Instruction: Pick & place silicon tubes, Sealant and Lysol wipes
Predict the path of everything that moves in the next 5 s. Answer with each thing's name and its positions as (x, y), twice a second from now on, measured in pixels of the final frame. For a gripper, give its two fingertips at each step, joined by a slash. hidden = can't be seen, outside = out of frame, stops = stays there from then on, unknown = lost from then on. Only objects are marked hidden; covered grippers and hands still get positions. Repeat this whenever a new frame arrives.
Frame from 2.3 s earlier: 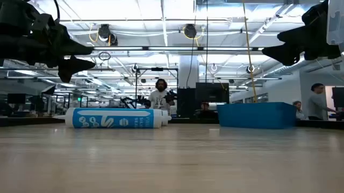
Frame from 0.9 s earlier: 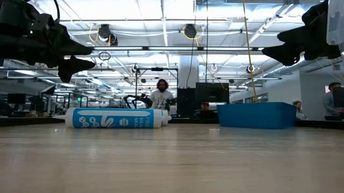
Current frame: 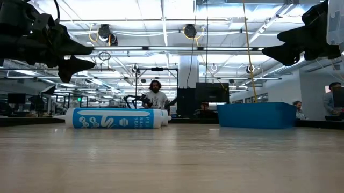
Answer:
robot's left gripper: (98, 65)/(94, 53) (98, 65)/(94, 53) (98, 65)/(94, 53) (99, 59)/(100, 50) (99, 60)/(100, 53) (111, 67)/(111, 63) (125, 83)/(121, 84) (113, 109)/(109, 113) (108, 123)/(105, 127) (103, 125)/(103, 128) (95, 135)/(101, 138)

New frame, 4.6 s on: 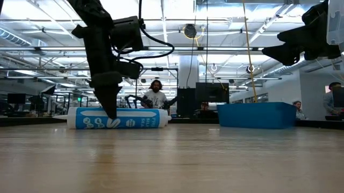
blue and white silicone tube: (117, 118) (114, 118) (124, 106) (152, 43) (178, 20) (197, 25) (200, 32) (202, 37) (201, 42) stops
robot's left gripper: (102, 126)/(103, 128) (94, 135)/(102, 138) (113, 127)/(112, 127) (164, 51)/(157, 48) (196, 21)/(189, 16) (209, 31)/(203, 27) (209, 44)/(204, 38) (209, 47)/(204, 43) (208, 54)/(205, 49) (208, 56)/(204, 52) (209, 54)/(205, 48)
robot's right gripper: (276, 45)/(264, 56) (276, 45)/(264, 56) (276, 45)/(264, 56) (276, 45)/(264, 56) (276, 45)/(264, 56) (274, 30)/(263, 50) (274, 24)/(263, 47) (248, 36)/(246, 50) (205, 15)/(206, 26) (199, 18)/(200, 25) (203, 14)/(204, 20)

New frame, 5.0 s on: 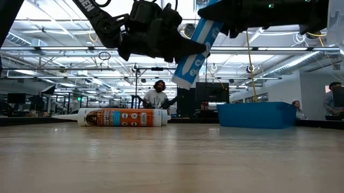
blue and white silicone tube: (200, 41) (219, 8) hidden hidden hidden hidden hidden hidden hidden hidden hidden
robot's left gripper: (209, 54)/(205, 48) (208, 59)/(204, 47) (207, 58)/(205, 49) (208, 58)/(205, 49) (208, 58)/(205, 49) (207, 58)/(205, 49) (208, 58)/(205, 49) (207, 58)/(205, 49) (202, 68)/(200, 58) (128, 90)/(128, 91) (111, 110)/(112, 111)
robot's right gripper: (203, 14)/(204, 20) outside outside outside outside outside outside outside/(277, 9) (218, 16)/(226, 16) (212, 25)/(213, 31) (212, 24)/(211, 28)

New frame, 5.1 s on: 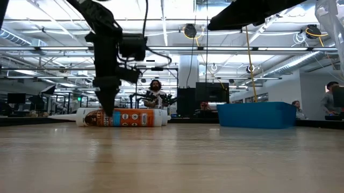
orange and white sealant tube: (117, 117) (117, 118) (120, 118) (120, 118) (120, 118) (120, 118) (120, 118) (120, 118) (120, 118) (128, 94) (156, 33)
robot's left gripper: (110, 115)/(109, 117) (105, 131)/(103, 134) (107, 134)/(102, 136) (109, 134)/(103, 136) (111, 134)/(105, 136) (112, 134)/(106, 136) (111, 134)/(106, 136) (111, 134)/(106, 136) (112, 134)/(106, 136) (123, 104)/(120, 108) (160, 49)/(156, 48)
robot's right gripper: (213, 24)/(211, 29) (212, 22)/(210, 28) (211, 23)/(210, 28) (209, 25)/(209, 31) (209, 25)/(209, 31) (209, 25)/(209, 31) (209, 25)/(209, 31) (209, 25)/(209, 31) (209, 25)/(209, 31) (205, 32)/(208, 37) (195, 40)/(202, 44)

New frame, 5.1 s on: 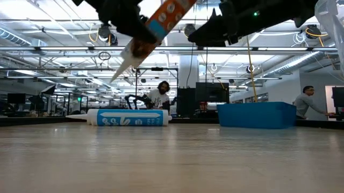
orange and white sealant tube: (160, 25) (163, 22) (167, 20) (170, 24) (181, 33) (207, 48) (232, 62) (238, 73) (238, 83) (237, 90) (233, 92)
robot's left gripper: (163, 44)/(159, 42) (167, 39)/(164, 37) (172, 33)/(169, 31) (177, 40)/(175, 37) (176, 43)/(174, 41) (169, 54)/(169, 50) (165, 58)/(165, 56) (163, 61)/(162, 58) stops
robot's right gripper: (193, 38)/(200, 43) outside/(188, 7) outside/(188, 5) (178, 1)/(180, 15) (177, 8)/(178, 15) (205, 17)/(211, 18) (228, 51)/(234, 47) (232, 69)/(237, 64) (229, 74)/(235, 69) (227, 77)/(238, 69) (221, 75)/(233, 69)

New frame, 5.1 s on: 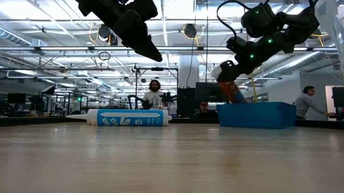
orange and white sealant tube: (232, 92) (238, 103) stops
robot's left gripper: (163, 61)/(162, 58) (163, 61)/(162, 58) (163, 61)/(162, 58) (146, 75)/(145, 74) (122, 95)/(127, 95) (121, 122)/(123, 123) (119, 124)/(120, 122) (120, 125)/(120, 128) (122, 125)/(120, 128) (123, 125)/(120, 128) (126, 124)/(124, 127)
robot's right gripper: (221, 74)/(233, 69) (220, 73)/(233, 69) (213, 72)/(224, 72) (204, 53)/(208, 62) (204, 37)/(202, 47) (206, 36)/(203, 46) (206, 37)/(203, 47) (206, 36)/(203, 46) (211, 22)/(203, 37) (216, 17)/(205, 34) (216, 18)/(205, 35)

